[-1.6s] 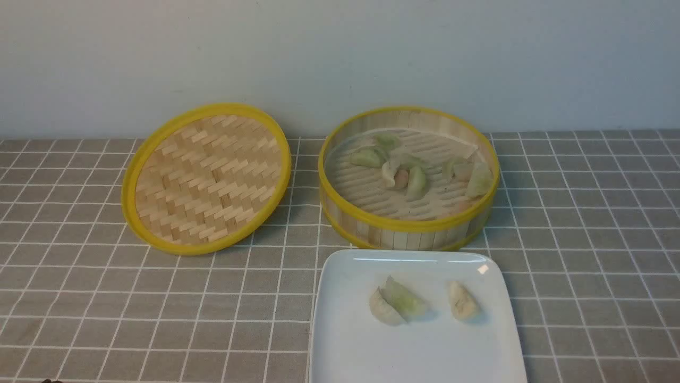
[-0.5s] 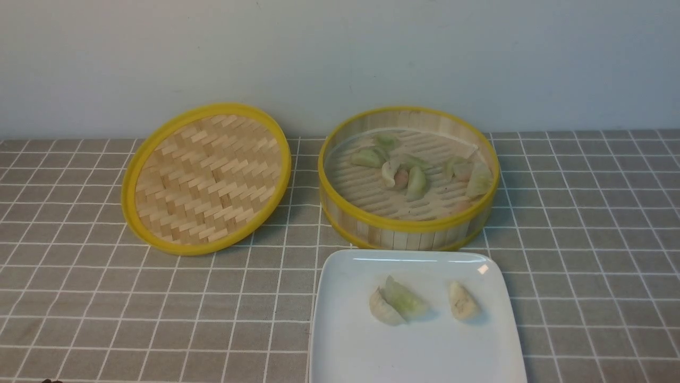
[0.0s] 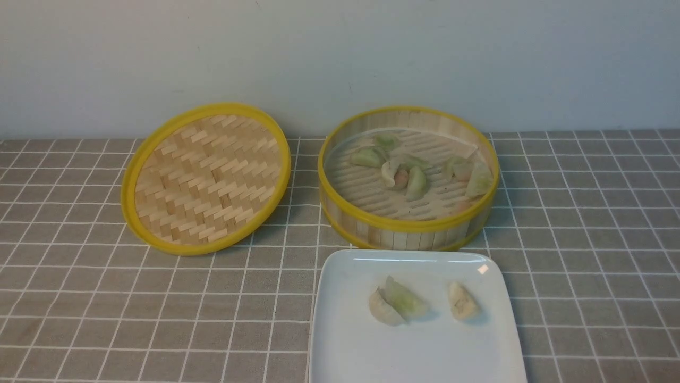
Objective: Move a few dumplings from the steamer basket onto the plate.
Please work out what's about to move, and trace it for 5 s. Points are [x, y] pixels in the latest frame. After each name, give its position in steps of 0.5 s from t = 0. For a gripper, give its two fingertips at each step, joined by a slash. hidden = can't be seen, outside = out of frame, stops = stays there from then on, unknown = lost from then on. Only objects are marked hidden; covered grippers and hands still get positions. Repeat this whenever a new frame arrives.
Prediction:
white dumpling: [390, 172] [390, 172] [390, 172] [390, 172] [390, 172] hidden hidden hidden hidden hidden [368, 373]
robot's left gripper: outside outside [191, 177]/[191, 177] [353, 154]/[353, 154] [390, 149]/[390, 149] [375, 160]/[397, 169] [373, 175]/[393, 184] [384, 128]/[394, 131] [365, 217]/[377, 222] [331, 338]/[341, 346] [346, 316]/[375, 339]
robot's right gripper: outside outside outside outside outside outside outside outside outside outside [653, 229]/[653, 229]

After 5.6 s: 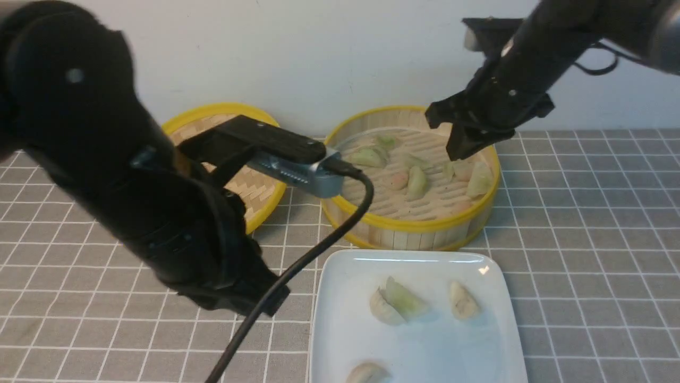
pink dumpling: [399, 180] [399, 180] [399, 180] [389, 186] [389, 186] [389, 186] [389, 186] [389, 186] [394, 185] hidden [382, 179]
green dumpling: [416, 182] [416, 182] hidden [401, 172] [401, 172] [401, 172] [401, 172] [401, 172] [401, 172] hidden [404, 172]
robot's left gripper: [258, 303]/[258, 303] [187, 296]/[187, 296] [178, 294]/[178, 294] [180, 296]/[180, 296] [181, 296]/[181, 296] [181, 297]/[181, 297] [181, 296]/[181, 296] [180, 297]/[180, 297] [180, 297]/[180, 297] [180, 297]/[180, 297] [175, 293]/[175, 293]
robot's right gripper: [456, 152]/[461, 152] [409, 174]/[437, 170] [416, 189]/[430, 187] [441, 179]/[441, 179] [426, 159]/[432, 158] [377, 175]/[403, 169] [378, 181]/[404, 174] [370, 176]/[397, 172] [380, 197]/[407, 192] [394, 184]/[394, 184] [397, 166]/[402, 165]

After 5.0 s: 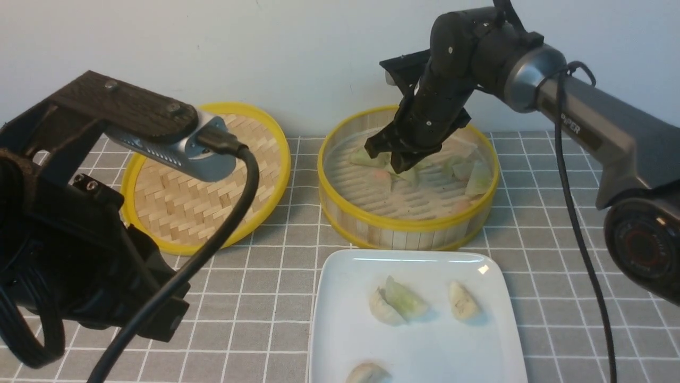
pink dumpling: [382, 179] hidden hidden hidden [441, 294] [426, 367] stops
robot's left gripper: [175, 293]/[175, 293] [175, 293]/[175, 293] [174, 293]/[174, 293] [174, 293]/[174, 293] [176, 291]/[176, 291] [180, 285]/[180, 285] [180, 286]/[180, 286] [188, 270]/[188, 270] [188, 270]/[188, 270] [172, 225]/[172, 225] [105, 206]/[105, 206]
robot's right gripper: [397, 166]/[402, 165] [371, 185]/[393, 179] [379, 188]/[389, 185] [416, 160]/[427, 157] [454, 317]/[467, 314] [423, 344]/[453, 335] [488, 226]/[491, 224] outside outside outside outside

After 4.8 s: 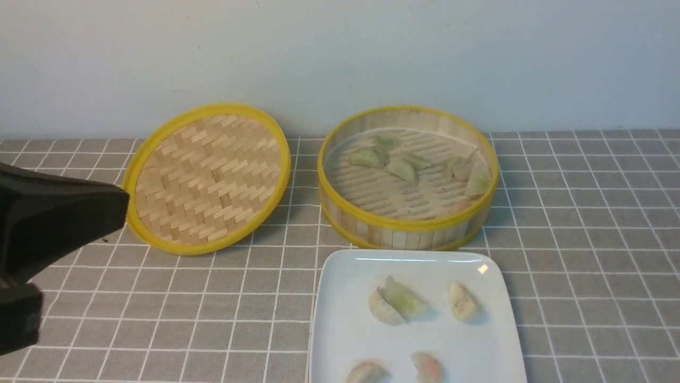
robot's left gripper: [123, 206]/[123, 206] [105, 205]/[105, 205] [70, 197]/[70, 197] [34, 356]/[34, 356] outside stops

